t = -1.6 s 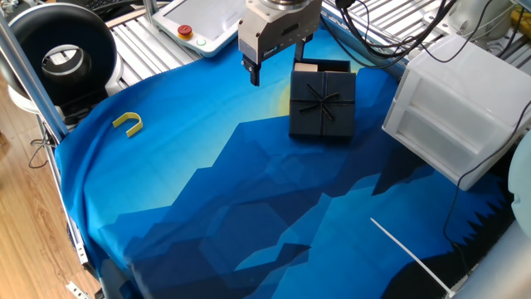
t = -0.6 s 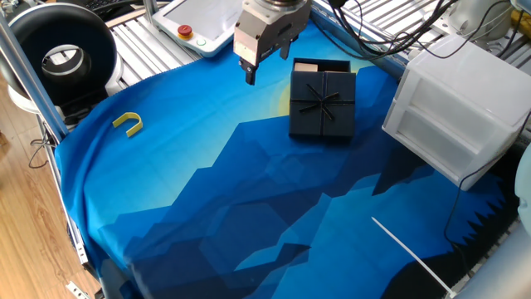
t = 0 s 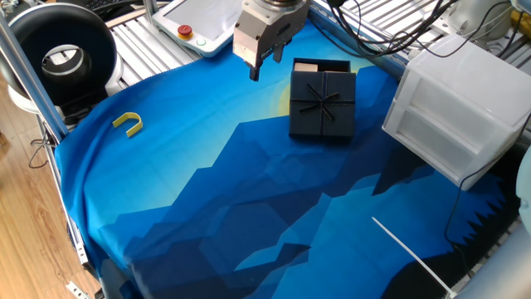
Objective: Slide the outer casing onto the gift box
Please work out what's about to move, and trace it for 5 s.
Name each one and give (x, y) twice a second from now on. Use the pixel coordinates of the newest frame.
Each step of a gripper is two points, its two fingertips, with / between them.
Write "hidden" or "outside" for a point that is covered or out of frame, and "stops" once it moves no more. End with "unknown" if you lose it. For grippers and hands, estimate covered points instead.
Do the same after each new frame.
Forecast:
gripper: (253, 78)/(278, 59) (255, 78)/(279, 58) (258, 79)/(280, 58) (260, 77)/(281, 54) (268, 74)/(284, 48) (280, 80)/(283, 50) (287, 97)/(289, 66) (299, 104)/(300, 75) (291, 105)/(294, 75) (272, 85)/(281, 57) (270, 78)/(280, 50)

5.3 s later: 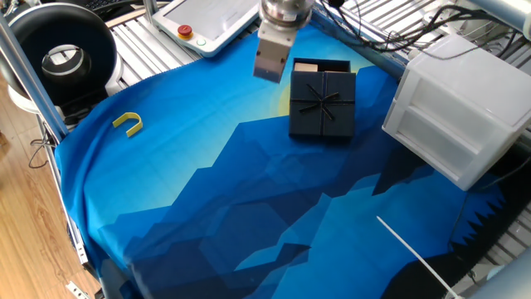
gripper: (265, 89)/(275, 61) (262, 104)/(271, 77) (268, 101)/(277, 71) (277, 93)/(285, 62) (297, 74)/(301, 39) (307, 63)/(310, 27) (309, 58)/(312, 21) (297, 62)/(300, 29) (266, 72)/(271, 41) (240, 107)/(245, 77) (256, 132)/(257, 102)

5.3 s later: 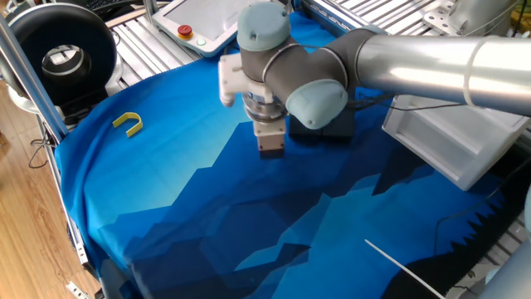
gripper: (270, 154)/(268, 124) (291, 157)/(285, 127) (303, 156)/(297, 127) (315, 155)/(308, 127) (321, 155)/(313, 127) (320, 151)/(312, 124) (319, 148)/(312, 120) (319, 143)/(313, 114) (313, 152)/(309, 125) stops

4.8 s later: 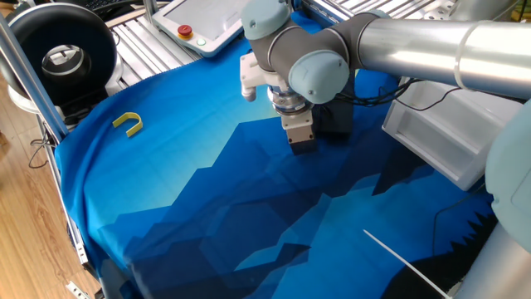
gripper: (311, 153)/(308, 125) (310, 147)/(307, 119) (310, 140)/(307, 112) (313, 129)/(308, 101) (310, 135)/(306, 107) (309, 141)/(306, 113) (309, 135)/(305, 108) (309, 128)/(305, 99) (309, 124)/(305, 96) (304, 134)/(301, 107) (298, 135)/(297, 107)

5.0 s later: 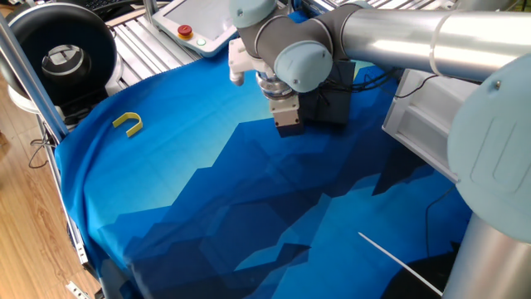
gripper: (298, 134)/(297, 107) (297, 124)/(296, 95) (299, 114)/(297, 85) (283, 136)/(286, 109) (287, 141)/(290, 113) (288, 136)/(292, 107) (295, 131)/(298, 103) (293, 124)/(296, 95) (295, 124)/(297, 95) (307, 122)/(312, 92) (319, 118)/(325, 88)

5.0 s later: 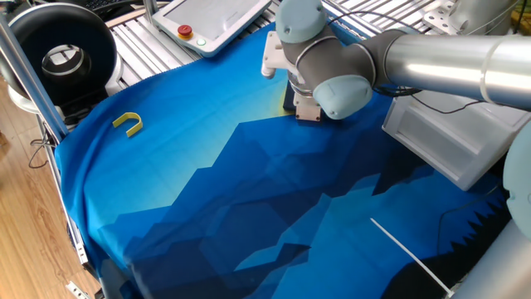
dark outer casing with bow: (317, 86) (317, 86) (317, 86) (317, 86) (317, 86) (317, 86) (317, 85) (317, 81) (318, 76) (319, 69) (320, 65)
gripper: (317, 118)/(322, 88) (317, 123)/(322, 93) (315, 130)/(318, 101) (317, 134)/(320, 106) (319, 133)/(322, 105) (319, 133)/(324, 104) (320, 131)/(327, 103) (320, 127)/(327, 98) (323, 119)/(328, 90) (327, 110)/(331, 80) (328, 103)/(332, 73)

